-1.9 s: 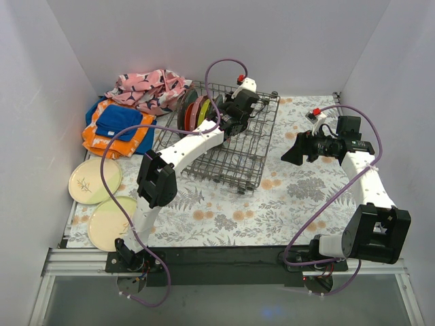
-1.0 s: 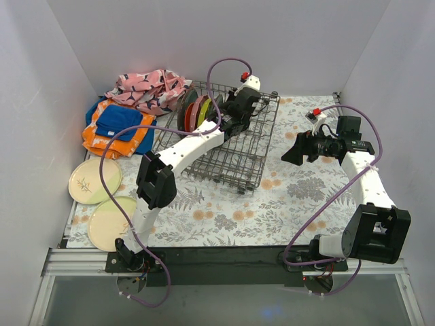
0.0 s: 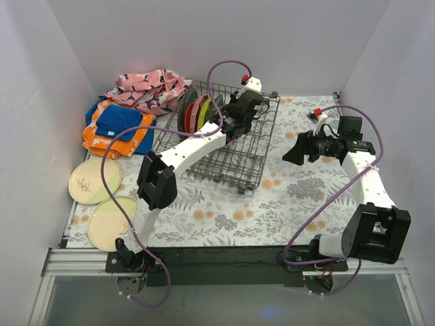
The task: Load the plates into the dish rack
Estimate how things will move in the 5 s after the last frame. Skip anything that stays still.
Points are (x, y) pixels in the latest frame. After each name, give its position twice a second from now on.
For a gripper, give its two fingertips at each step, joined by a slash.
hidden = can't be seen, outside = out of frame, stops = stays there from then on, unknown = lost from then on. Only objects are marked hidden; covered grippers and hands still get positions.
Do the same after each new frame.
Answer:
robot's left gripper: (230, 108)/(232, 109) (228, 115)/(231, 116) (224, 114)/(232, 115) (224, 112)/(235, 114) (228, 115)/(239, 117) (230, 115)/(243, 118) (229, 109)/(246, 113) (207, 102)/(227, 101) (137, 153)/(150, 139) (132, 171)/(145, 156) (136, 205)/(147, 193)
robot's right gripper: (283, 157)/(295, 151) (283, 158)/(295, 153) (283, 159)/(295, 153) (283, 160)/(294, 154) (283, 160)/(294, 154) (283, 160)/(294, 154) (283, 160)/(294, 154) (283, 162)/(294, 154) (272, 167)/(280, 154) (231, 206)/(226, 186) (214, 201)/(211, 181)

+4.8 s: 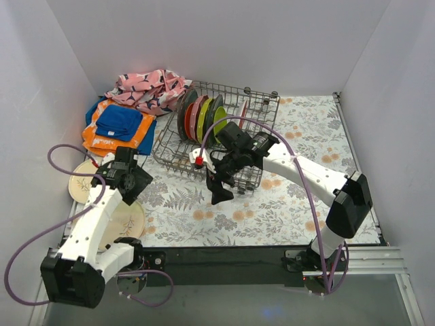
cream and green plate with sprig: (116, 223) (116, 223) (116, 223) (132, 219) (152, 215) (155, 215) (156, 215) (156, 215) (156, 215) (154, 213) (153, 212)
robot's left gripper: (135, 197)/(147, 183) (136, 213)/(146, 204) (138, 211)/(142, 209) (145, 207)/(147, 206) (176, 200)/(178, 199) (179, 199)/(183, 196) (172, 197)/(182, 188) (164, 222)/(176, 207) (164, 240)/(175, 227) (164, 249)/(175, 236) (162, 236)/(172, 223)
robot's right gripper: (211, 203)/(207, 184) (232, 188)/(232, 168) (240, 185)/(243, 165) (244, 184)/(248, 165) (248, 185)/(252, 167) (249, 187)/(253, 169) (249, 188)/(252, 170) (247, 196)/(246, 176) (246, 198)/(246, 178) (247, 200)/(247, 180) (248, 201)/(248, 181)

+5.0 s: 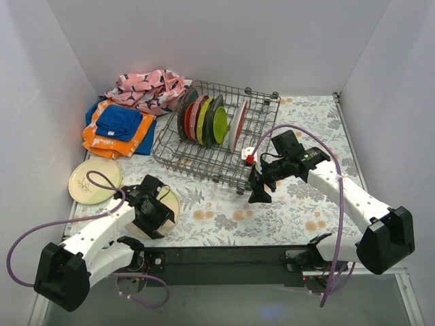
cream and green plate with sprig: (153, 212) (154, 211) (165, 207) (176, 203) (179, 200) (180, 200) (179, 200) (179, 199) (178, 198) (184, 201) (190, 204)
robot's left gripper: (162, 236)/(172, 223) (158, 239)/(164, 228) (159, 231)/(160, 227) (160, 227)/(162, 224) (164, 224)/(167, 218) (165, 223)/(166, 221) (164, 221)/(165, 219) (165, 219)/(166, 217) (163, 219)/(164, 217) (161, 222)/(165, 214) (161, 224)/(164, 215)
robot's right gripper: (248, 201)/(248, 181) (249, 202)/(249, 182) (249, 202)/(249, 182) (249, 202)/(249, 182) (249, 207)/(247, 188) (231, 229)/(221, 208) (202, 237)/(193, 217) (190, 230)/(186, 214) (183, 221)/(183, 221) (189, 227)/(189, 227) (189, 225)/(189, 225)

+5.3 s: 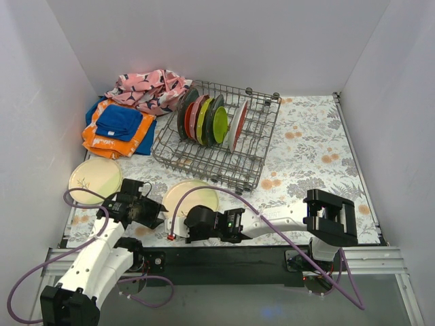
cream and green plate with sprig: (191, 204) (189, 204) (187, 203) (186, 202) (177, 200) (176, 194) (182, 182) (199, 157) (225, 136) (241, 128) (257, 120)
robot's left gripper: (163, 220)/(167, 211) (165, 221)/(169, 209) (166, 215)/(171, 203) (166, 207)/(167, 203) (160, 204)/(161, 201) (158, 195)/(160, 192) (162, 184)/(165, 182) (178, 149)/(181, 147) (209, 128)/(212, 127) (235, 110)/(239, 110) (247, 109)/(251, 109)
robot's right gripper: (190, 227)/(190, 227) (185, 224)/(185, 224) (179, 222)/(179, 222) (179, 219)/(179, 219) (184, 216)/(182, 195) (208, 182)/(208, 162) (228, 156)/(232, 137) (258, 133)/(269, 118) (274, 126)/(289, 116) (286, 124)/(302, 116) (289, 126)/(304, 119)

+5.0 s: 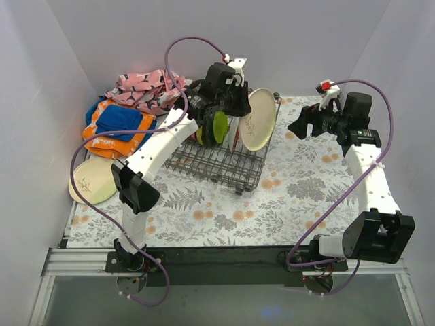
cream and green plate with sprig: (258, 120) (252, 122) (253, 125) (253, 123) (254, 116) (239, 99) (228, 89) (225, 92) (222, 97) (223, 107) (224, 116)
robot's left gripper: (247, 109)/(251, 109) (243, 109)/(247, 110) (247, 112)/(251, 114) (248, 110)/(251, 111) (247, 103)/(251, 103) (228, 81)/(233, 81) (212, 72)/(216, 72) (211, 73)/(216, 73) (215, 79)/(219, 80) (218, 92)/(222, 93) (221, 99)/(225, 100)

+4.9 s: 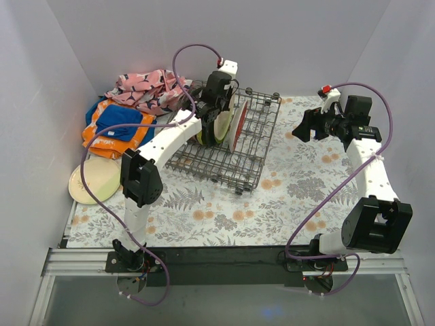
cream and green plate with sprig: (224, 115) (225, 120) (224, 123) stops
robot's left gripper: (220, 98)/(224, 99) (222, 105)/(226, 107) (222, 110)/(225, 111) (221, 108)/(226, 110) (218, 106)/(226, 108) (214, 95)/(226, 97) (202, 93)/(217, 94) (140, 136)/(155, 125) (121, 185)/(127, 165) (118, 196)/(115, 178) (115, 198)/(110, 184)
robot's right gripper: (293, 132)/(309, 126) (293, 132)/(309, 126) (293, 132)/(309, 127) (293, 132)/(308, 127) (293, 133)/(308, 127) (292, 133)/(307, 127) (291, 133)/(306, 127) (288, 139)/(302, 131) (287, 147)/(299, 138) (285, 151)/(296, 142) (284, 153)/(295, 143)

